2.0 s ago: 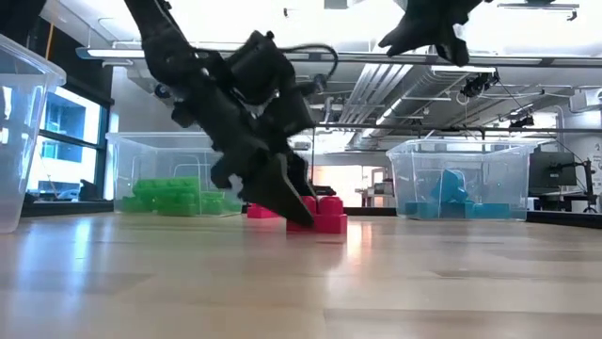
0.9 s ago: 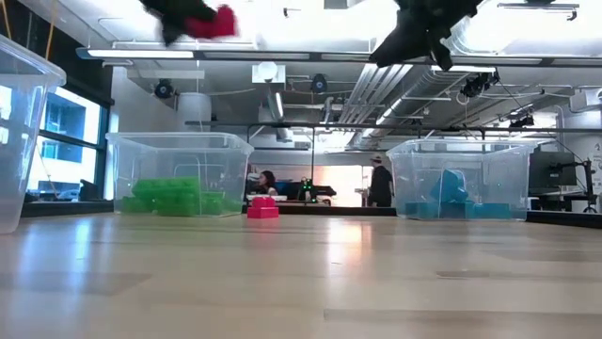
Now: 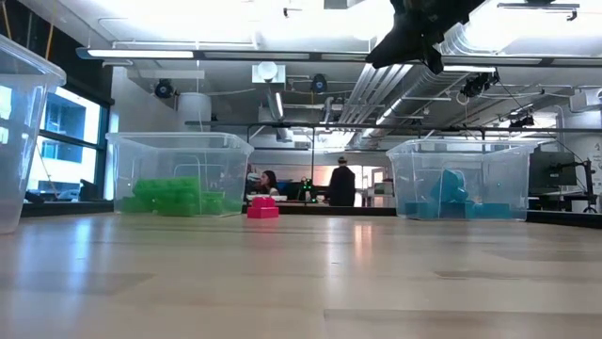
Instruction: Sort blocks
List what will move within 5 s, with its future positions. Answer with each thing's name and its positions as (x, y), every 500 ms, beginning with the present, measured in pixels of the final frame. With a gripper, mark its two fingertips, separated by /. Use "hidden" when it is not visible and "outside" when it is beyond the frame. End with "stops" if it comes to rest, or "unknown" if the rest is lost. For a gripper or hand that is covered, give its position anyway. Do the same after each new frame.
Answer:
red toy block: (262, 208) (262, 208) (262, 208) (263, 208) (265, 208) (274, 209) (310, 212) (339, 215) (347, 217) (342, 217) (337, 217)
robot's left gripper: outside (79, 13)/outside (300, 124)/(307, 121) (254, 186)/(254, 186) (256, 189)/(256, 189) (261, 199)/(261, 199) (291, 202)/(291, 202) (313, 176)/(313, 176) (342, 153)/(342, 153) (382, 181)/(382, 181) (301, 212)/(301, 212)
robot's right gripper: (371, 67)/(371, 67) (371, 67)/(371, 67) (364, 58)/(364, 58) (363, 56)/(363, 56) (363, 56)/(363, 56) (362, 53)/(362, 53) (361, 51)/(361, 51) (362, 48)/(362, 48) (386, 8)/(386, 8) (383, 15)/(383, 15) (372, 33)/(372, 33)

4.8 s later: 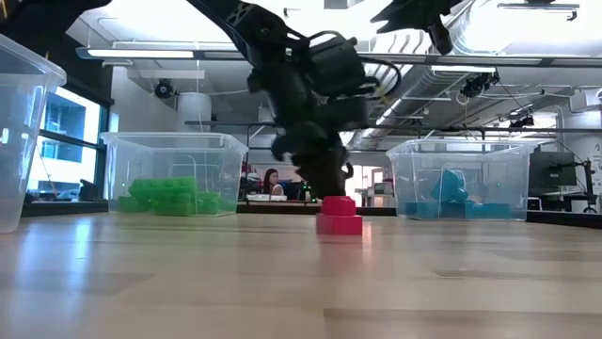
red toy block: (339, 217) (334, 217) (329, 217) (324, 217) (322, 215) (297, 109) hidden hidden hidden hidden hidden
robot's left gripper: (355, 201)/(355, 201) (275, 199)/(275, 199) (327, 116)/(327, 115) (354, 162)/(343, 157) (343, 221)/(329, 224) (331, 154)/(329, 150) outside outside outside outside outside
robot's right gripper: (374, 30)/(374, 30) (372, 33)/(372, 33) (372, 32)/(372, 32) (373, 34)/(373, 34) (374, 34)/(374, 34) (377, 40)/(377, 40) (378, 45)/(378, 45) (376, 36)/(376, 36) (377, 8)/(377, 8) outside outside

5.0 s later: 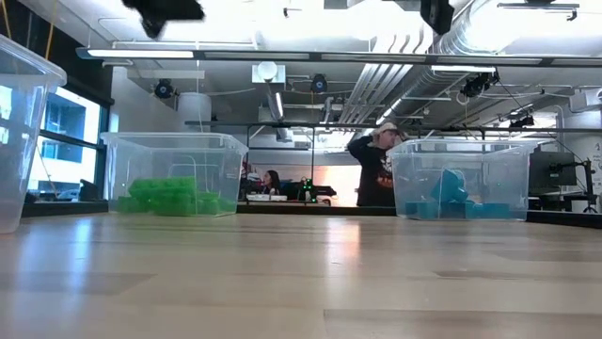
robot's left gripper: outside (201, 34)/(201, 34) (175, 36)/(175, 36) (161, 44)/(161, 44) (145, 11)/(145, 11) (153, 73)/(153, 73) (154, 76)/(154, 76) (154, 76)/(154, 76) (154, 76)/(154, 76) (154, 76)/(154, 76) (154, 71)/(154, 71)
robot's right gripper: outside outside outside outside outside outside outside outside (469, 68)/(469, 68) (480, 132)/(480, 132) (484, 61)/(484, 61)

